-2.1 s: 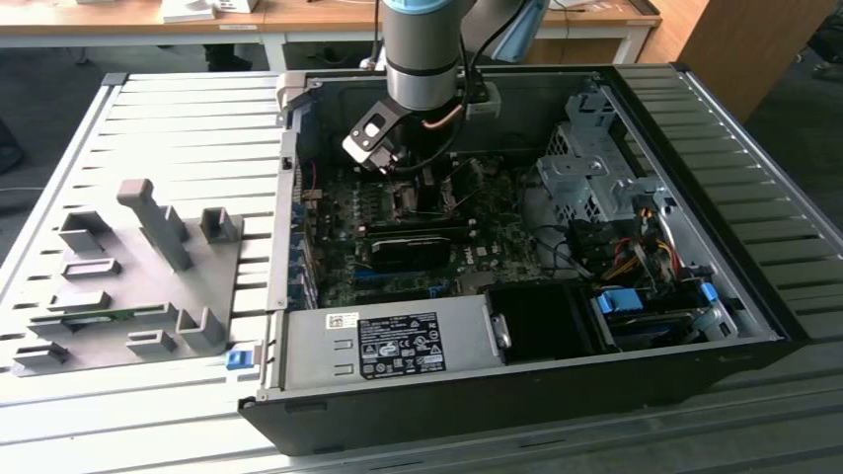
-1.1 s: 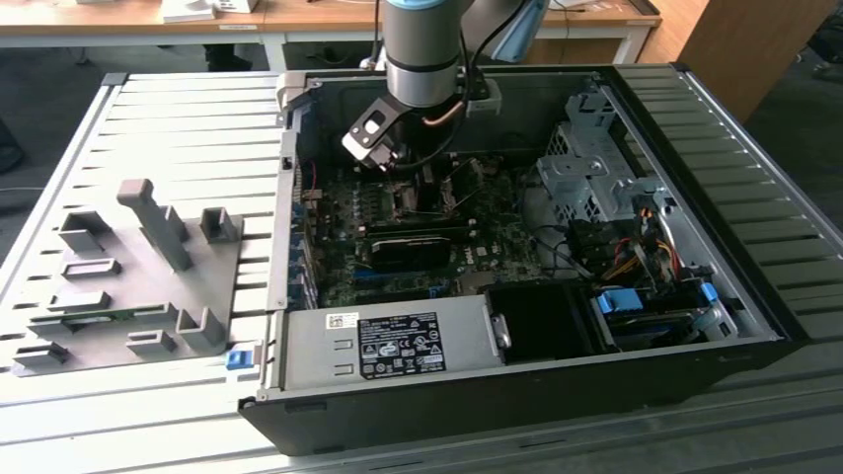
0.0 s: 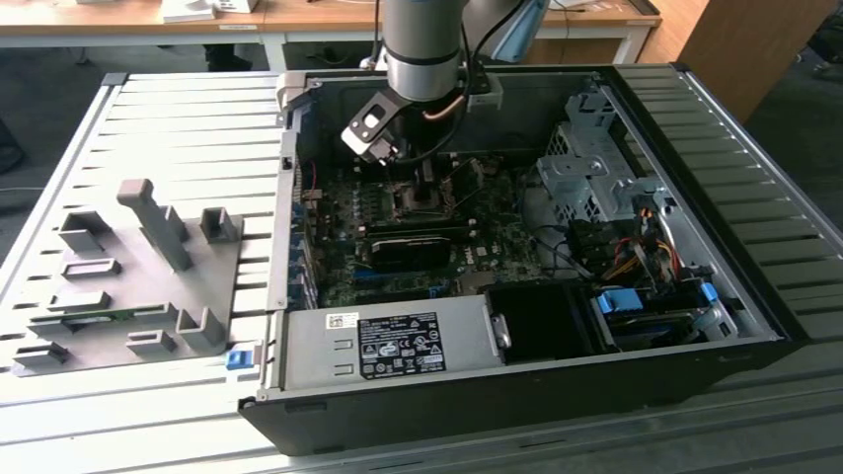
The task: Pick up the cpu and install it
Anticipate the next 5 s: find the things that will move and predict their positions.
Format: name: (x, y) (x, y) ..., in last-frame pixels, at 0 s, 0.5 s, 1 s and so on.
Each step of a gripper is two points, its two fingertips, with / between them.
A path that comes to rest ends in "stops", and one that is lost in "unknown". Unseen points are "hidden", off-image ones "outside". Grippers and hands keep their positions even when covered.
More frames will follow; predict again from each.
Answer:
gripper: (424, 207)/(423, 198) (423, 202)/(423, 201) (423, 201)/(423, 201) (423, 200)/(423, 200) (423, 199)/(423, 198) (423, 198)/(423, 197) (423, 196)/(423, 196) (423, 194)/(423, 194) (422, 193)/(422, 193) (422, 189)/(422, 189) (421, 181)/(421, 180)

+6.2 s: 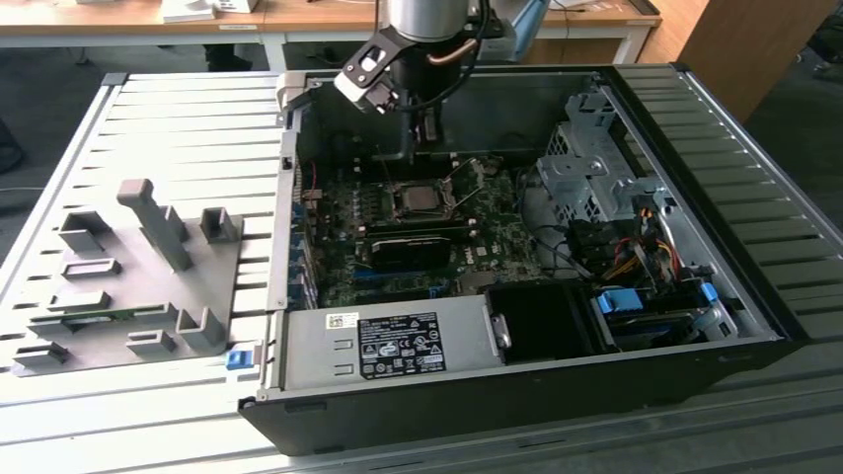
gripper: (422, 170)/(422, 170) (424, 172)/(424, 171) (427, 172)/(427, 171) (432, 172)/(432, 172) (438, 173)/(438, 173) (441, 176)/(441, 176) (449, 175)/(449, 175) (453, 172)/(452, 171) (457, 172)/(457, 172) (462, 174)/(462, 174) (468, 174)/(468, 174)

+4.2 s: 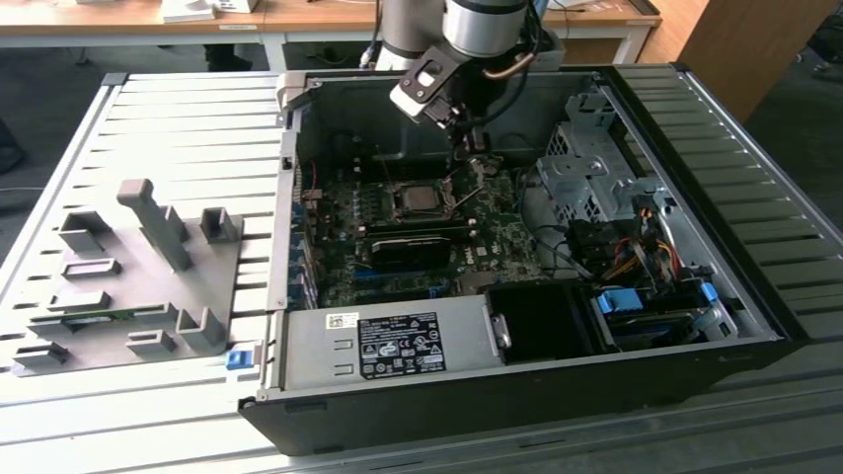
gripper: (458, 173)/(458, 173) (465, 175)/(464, 174) (469, 174)/(469, 174) (471, 174)/(471, 173) (474, 173)/(474, 173) (479, 172)/(479, 172) (483, 171)/(483, 171) (486, 170)/(486, 170) (491, 170)/(491, 169) stops

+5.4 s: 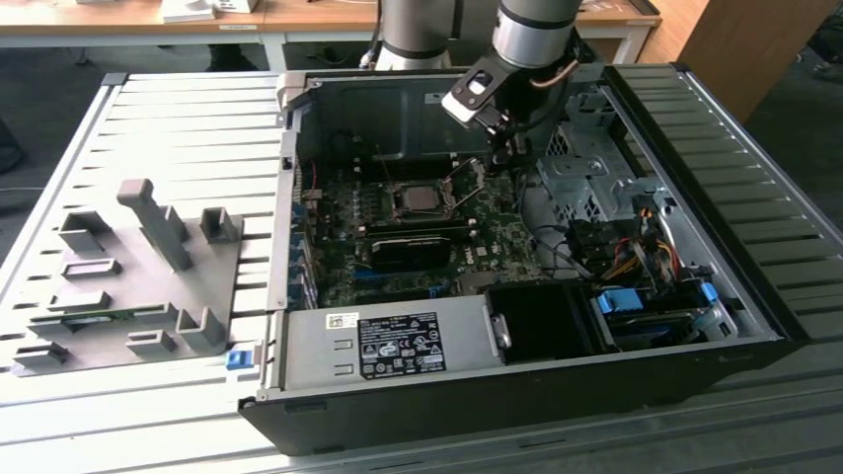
gripper: (496, 174)/(496, 174) (495, 176)/(495, 176) (493, 176)/(493, 176) (484, 177)/(483, 176) (479, 177)/(479, 177) (476, 178)/(476, 177) stops

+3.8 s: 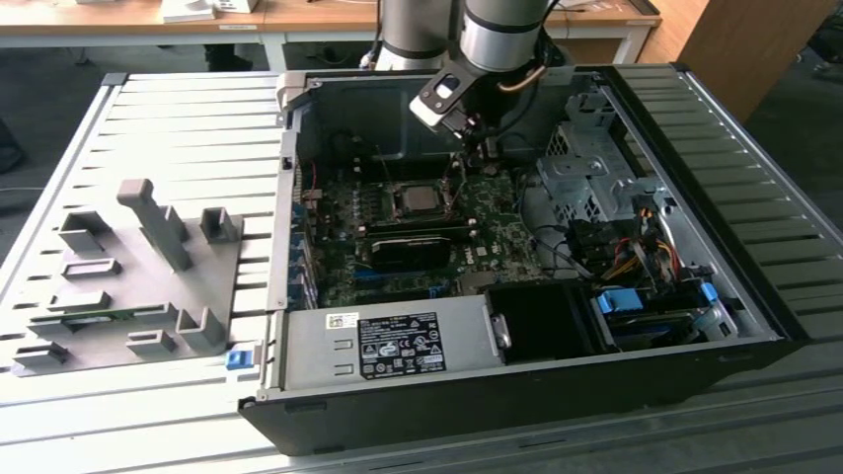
metal CPU socket cover: (453, 180) (452, 180) (452, 180) (451, 179) (450, 179) (448, 179) (442, 182) (437, 184) (433, 188) (429, 192) (425, 195)
gripper: (472, 178)/(472, 178) (471, 178)/(471, 178) (470, 178)/(470, 178) (469, 178)/(469, 178) (467, 179)/(467, 179) (465, 180)/(464, 179) (460, 181)/(460, 181) (454, 184)/(454, 184) (453, 186)/(453, 186) (442, 189)/(442, 189) (434, 191)/(433, 190)

